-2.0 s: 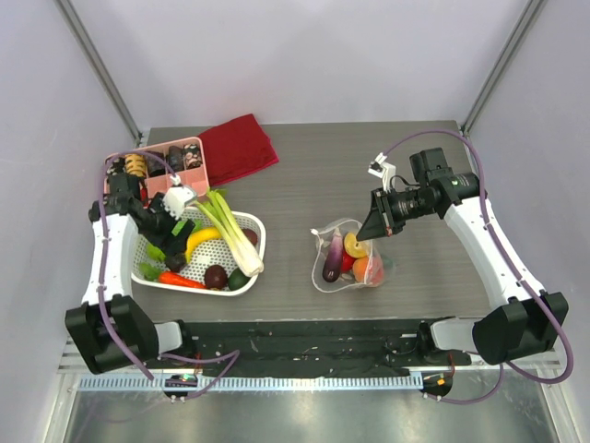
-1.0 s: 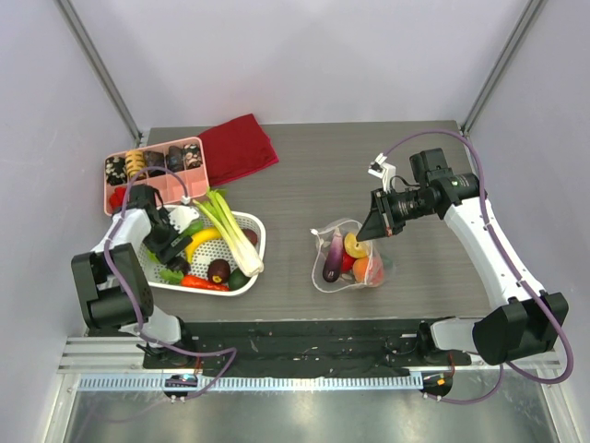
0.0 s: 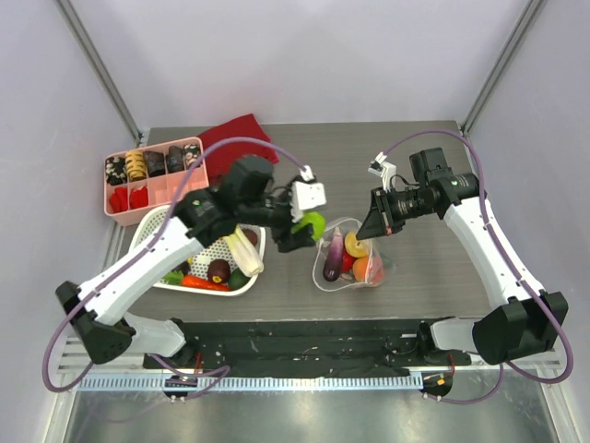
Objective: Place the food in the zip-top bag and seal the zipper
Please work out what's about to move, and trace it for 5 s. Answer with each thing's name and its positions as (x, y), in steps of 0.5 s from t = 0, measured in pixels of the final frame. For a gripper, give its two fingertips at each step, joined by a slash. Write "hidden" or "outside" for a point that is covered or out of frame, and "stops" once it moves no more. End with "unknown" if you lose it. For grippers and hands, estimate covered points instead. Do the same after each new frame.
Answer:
round bright green fruit: (312, 224) (329, 245) (346, 265) (350, 269) (350, 269) (350, 269) (350, 269) (350, 269) (350, 269) (351, 269) (347, 262)
dark red apple: (218, 271) (218, 271) (218, 271) (218, 271) (213, 269) (208, 266) (211, 267) (210, 261) (214, 232) (318, 241) (345, 229)
purple eggplant: (333, 257) (333, 254) (334, 252) (334, 252) (334, 252) (334, 252) (334, 252) (334, 252) (334, 252) (335, 252) (336, 242)
round yellow fruit: (356, 245) (357, 244) (359, 243) (360, 243) (360, 243) (360, 243) (360, 243) (360, 243) (360, 243) (360, 243) (374, 243)
robot's left gripper: (310, 213)/(315, 241) (335, 221)/(345, 254) (209, 215)/(231, 236) (191, 256)/(210, 273) (210, 261)/(226, 279) (193, 244)/(207, 258) (198, 244)/(216, 264) (204, 257)/(219, 271) (198, 232)/(210, 246) (325, 228)/(330, 248) (323, 205)/(339, 234)

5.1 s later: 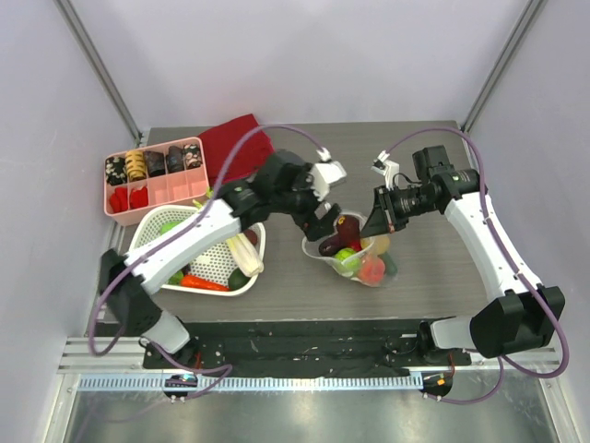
clear polka-dot zip-top bag: (352, 249) (353, 252) (353, 252) (353, 252) (353, 252) (353, 252) (348, 263) (343, 274) (352, 281) stops
round bright green fruit: (347, 261) (351, 267) (351, 268) (351, 268) (351, 268) (351, 268) (352, 274) (354, 281) (365, 289) stops
dark red apple: (347, 227) (351, 242) (352, 244) (352, 244) (352, 244) (352, 245) (344, 258) (337, 270) (350, 274) (346, 275) (351, 273)
small blackish-purple fruit: (178, 265) (178, 265) (178, 265) (174, 259) (187, 205) (325, 241) (343, 268) (361, 295) (367, 310) (355, 313) (360, 308)
purple eggplant: (336, 241) (336, 247) (336, 248) (336, 248) (336, 248) (336, 249) (330, 267) (324, 284) (334, 289) stops
round yellow fruit: (376, 243) (375, 243) (375, 243) (375, 243) (375, 243) (375, 243) (350, 248) (326, 254) (337, 255) stops
orange peach: (371, 270) (376, 268) (377, 268) (377, 268) (377, 268) (377, 268) (364, 266) (351, 264) (361, 268) stops
robot's left gripper: (317, 202)/(334, 231) (175, 205)/(204, 217) (160, 254)/(184, 265) (166, 260)/(182, 268) (183, 196)/(196, 207) (329, 227)/(332, 245) (323, 215)/(335, 246) (276, 212)/(284, 248) (314, 273)/(310, 300) (331, 265)/(331, 291) (333, 280)/(333, 280)
robot's right gripper: (361, 234)/(362, 234) (363, 238)/(363, 238) (363, 239)/(363, 239) (362, 239)/(362, 239) (362, 239)/(362, 239) (361, 239)/(361, 239) (365, 245)/(365, 245) (357, 237)/(357, 237) (354, 248)/(354, 248) (354, 252)/(354, 252) (355, 254)/(355, 254)

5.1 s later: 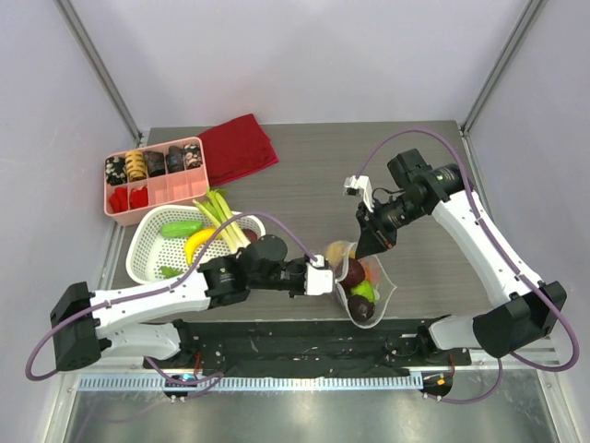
clear polka-dot zip-top bag: (356, 282) (347, 269) (345, 264) (346, 266) (348, 266) (340, 264) (325, 259) (319, 248) (318, 257) (316, 275) (321, 270)
round bright green fruit: (362, 292) (354, 288) (352, 287) (352, 287) (352, 287) (347, 284) (338, 277) (332, 267) (328, 276) (330, 291) (340, 277)
dark red apple: (351, 272) (349, 264) (348, 261) (346, 264) (341, 265) (335, 262) (322, 255) (317, 246) (315, 254) (312, 271) (319, 263)
small blackish-purple fruit: (360, 307) (359, 294) (360, 288) (361, 287) (364, 281) (364, 273) (361, 265) (353, 258) (350, 264) (349, 278) (353, 273)
purple eggplant: (338, 288) (333, 277) (333, 274) (334, 273) (337, 270) (336, 262) (336, 252) (336, 238) (336, 249) (330, 265) (325, 257)
round yellow fruit: (339, 254) (334, 248) (332, 245) (331, 246) (329, 246) (324, 246) (318, 246) (317, 233) (313, 243) (307, 262) (307, 261)
orange peach: (360, 271) (357, 271) (356, 271) (356, 272) (357, 272) hidden hidden hidden (332, 283) (328, 302) (337, 300)
robot's left gripper: (332, 280)/(332, 281) (332, 257)/(332, 257) (330, 254)/(330, 255) (328, 255)/(328, 256) (329, 252)/(329, 252) (321, 240)/(321, 240) (297, 219)/(297, 219) (277, 203)/(278, 204) (280, 212)/(280, 212) (275, 233)/(276, 233) (298, 222)/(298, 222)
robot's right gripper: (356, 256)/(356, 253) (359, 242)/(370, 214) (347, 243)/(352, 217) (330, 258)/(332, 234) (328, 251)/(328, 248) (331, 246)/(331, 243) (347, 248)/(348, 245) (372, 260)/(373, 257) (383, 273)/(384, 271) (380, 287)/(380, 284) (393, 266)/(393, 264)

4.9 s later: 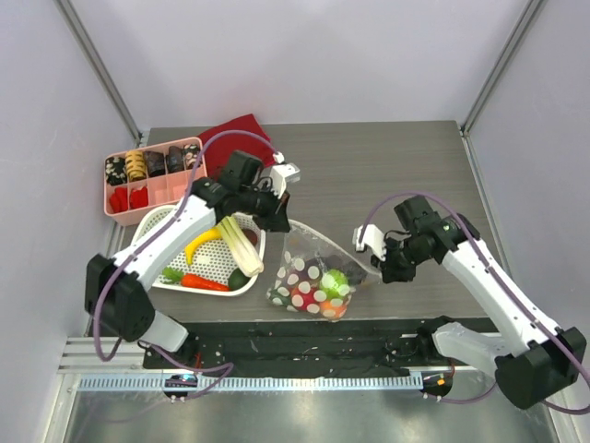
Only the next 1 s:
clear polka-dot zip-top bag: (317, 275) (331, 257) (338, 247)
round bright green fruit: (335, 283) (353, 260) (363, 246)
dark red apple: (314, 269) (332, 247) (342, 234)
purple eggplant: (324, 264) (325, 241) (325, 228)
round yellow fruit: (303, 265) (315, 253) (322, 246)
orange peach: (333, 305) (349, 285) (358, 274)
robot's left gripper: (290, 229)/(291, 229) (302, 207)/(307, 211) (262, 173)/(287, 183)
robot's right gripper: (384, 279)/(385, 276) (391, 242)/(392, 240) (380, 234)/(396, 211)

